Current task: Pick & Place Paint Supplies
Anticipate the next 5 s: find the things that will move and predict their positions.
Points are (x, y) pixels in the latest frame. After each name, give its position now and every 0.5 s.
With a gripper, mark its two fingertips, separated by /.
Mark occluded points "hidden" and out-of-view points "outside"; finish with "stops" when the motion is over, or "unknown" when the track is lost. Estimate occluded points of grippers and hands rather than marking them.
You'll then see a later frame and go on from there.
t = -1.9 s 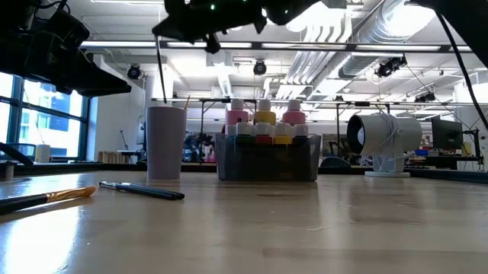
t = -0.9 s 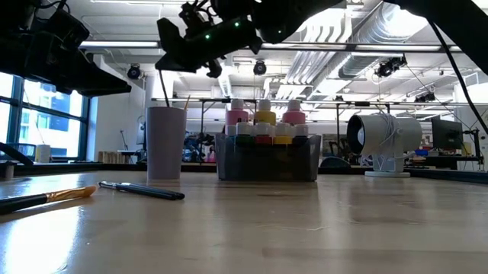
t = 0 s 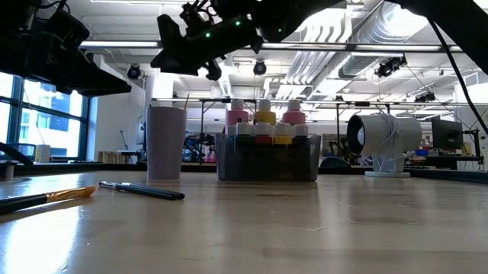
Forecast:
robot's left gripper: (131, 89)/(126, 86) (129, 95)/(124, 93) (129, 94)/(124, 92) (129, 95)/(124, 93) (129, 95)/(124, 93) (129, 95)/(124, 92) (131, 87)/(126, 82) (123, 69)/(112, 63) (111, 74)/(105, 70) (107, 117)/(99, 116) (109, 151)/(90, 151)
robot's right gripper: (155, 62)/(162, 66) (191, 12)/(195, 16) (250, 10)/(250, 10) (280, 37)/(280, 37) (249, 63)/(249, 63) (303, 47)/(303, 47) (341, 9)/(341, 9) (332, 38)/(332, 39) stops

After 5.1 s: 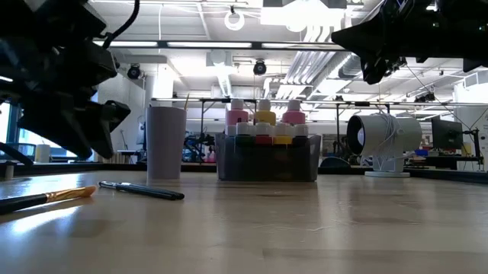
black paintbrush with silver ferrule: (138, 190) (138, 190) (142, 190) (146, 189) (146, 188) (140, 188) (131, 175) (126, 162) (144, 153) (148, 153) (156, 148)
black paintbrush with silver ferrule: (148, 190) (148, 190) (162, 188) (179, 186) (192, 183) (198, 180) stops
robot's left gripper: (109, 156)/(88, 156) (108, 177)/(87, 178) (108, 191)/(88, 194) (103, 190)/(94, 192) (76, 197)/(76, 197) (87, 181)/(87, 181) (95, 147)/(95, 147) (93, 130)/(93, 130) (110, 120)/(110, 120) (116, 118)/(116, 118) (126, 110)/(126, 110)
robot's right gripper: (331, 37)/(331, 38) (330, 40)/(330, 40) (330, 40)/(330, 40) (331, 40)/(330, 40) (331, 40)/(331, 40) (331, 40)/(331, 40) (333, 37)/(333, 37) (333, 43)/(333, 43) (330, 44)/(330, 44) (263, 49)/(263, 49) (223, 80)/(223, 81)

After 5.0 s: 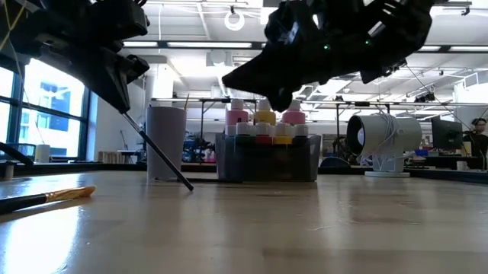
black paintbrush with silver ferrule: (156, 148) (159, 148) (162, 147) (165, 146) (164, 145) (171, 144) (172, 143) (171, 143) (170, 142) (169, 140) (167, 136)
robot's left gripper: (126, 110)/(126, 110) (131, 107)/(131, 107) (134, 105)/(134, 105) (135, 102)/(135, 102) (135, 102)/(135, 102) (144, 95)/(144, 95) (143, 96)/(143, 96) (144, 95)/(144, 95) (149, 95)/(149, 95) (143, 93)/(143, 93) (130, 51)/(130, 51)
robot's right gripper: (223, 80)/(223, 81) (209, 95)/(211, 105) (201, 115)/(204, 124) (162, 136)/(169, 143) (165, 144)/(172, 151) (164, 144)/(172, 150) (168, 147)/(168, 148) stops

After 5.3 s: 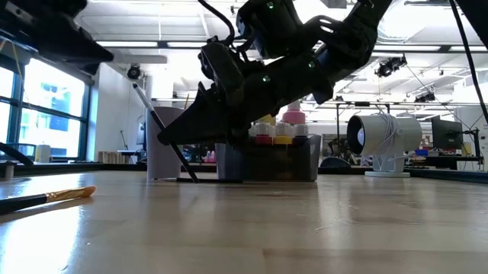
black paintbrush with silver ferrule: (165, 133) (161, 120) (153, 89) (151, 68) (156, 74) (155, 61) (154, 63) (154, 65) (154, 65) (155, 68) (149, 66)
robot's left gripper: (112, 58)/(112, 58) (107, 43)/(107, 43) (107, 43)/(107, 43) (108, 44)/(108, 44) (114, 40)/(113, 39) (126, 35)/(116, 19) (149, 34)/(140, 19) (160, 28)/(151, 11) (157, 22)/(156, 20) (158, 25)/(158, 24) (152, 27)/(152, 26)
robot's right gripper: (162, 137)/(162, 137) (155, 121)/(156, 121) (147, 82)/(147, 83) (148, 71)/(148, 71) (152, 76)/(152, 77) (151, 63)/(151, 63) (150, 64)/(151, 64) (150, 67)/(151, 67) (150, 66)/(150, 67) (149, 65)/(152, 68) (157, 78)/(163, 86)

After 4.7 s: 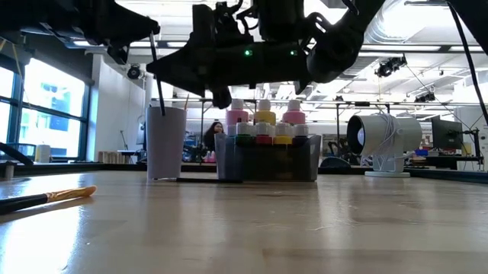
black paintbrush with silver ferrule: (156, 69) (147, 64) (146, 62) (154, 78) (163, 109) (166, 131) (166, 137) stops
robot's left gripper: (159, 28)/(159, 27) (144, 23)/(144, 22) (143, 31)/(144, 30) (153, 40)/(153, 40) (169, 76)/(169, 76) (170, 86)/(172, 83) (170, 74)/(174, 70) (158, 42)/(157, 37) (129, 9)/(129, 8) (117, 0)/(117, 0) outside
robot's right gripper: (149, 65)/(153, 71) (168, 76)/(173, 84) (168, 71)/(171, 79) (166, 67)/(170, 75) (165, 62)/(168, 70) (165, 62)/(168, 70) (166, 64)/(169, 72) (166, 67)/(170, 75) (166, 66)/(169, 74) (165, 64)/(169, 70) (169, 73)/(169, 74)

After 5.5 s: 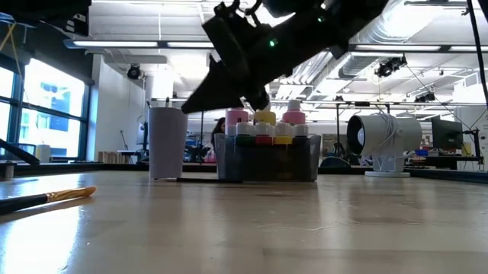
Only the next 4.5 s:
black paintbrush with silver ferrule: (198, 180) (198, 180) (198, 180) (198, 180) (198, 180) (198, 180) (198, 180) (203, 181) (178, 185) (108, 188)
robot's left gripper: outside (88, 1)/(88, 1) (89, 4)/(89, 4) (89, 3)/(89, 3) (89, 3)/(89, 3) (89, 4)/(89, 4) (89, 4)/(89, 4) (89, 4)/(89, 4) (89, 4)/(89, 4) (88, 10)/(88, 10)
robot's right gripper: (185, 108)/(185, 108) (167, 127)/(167, 127) (183, 149)/(183, 149) (187, 164)/(187, 164) (195, 181)/(195, 181) (190, 163)/(190, 163) (200, 167)/(200, 167) (206, 181)/(206, 181) (195, 187)/(195, 187) (183, 155)/(183, 155)

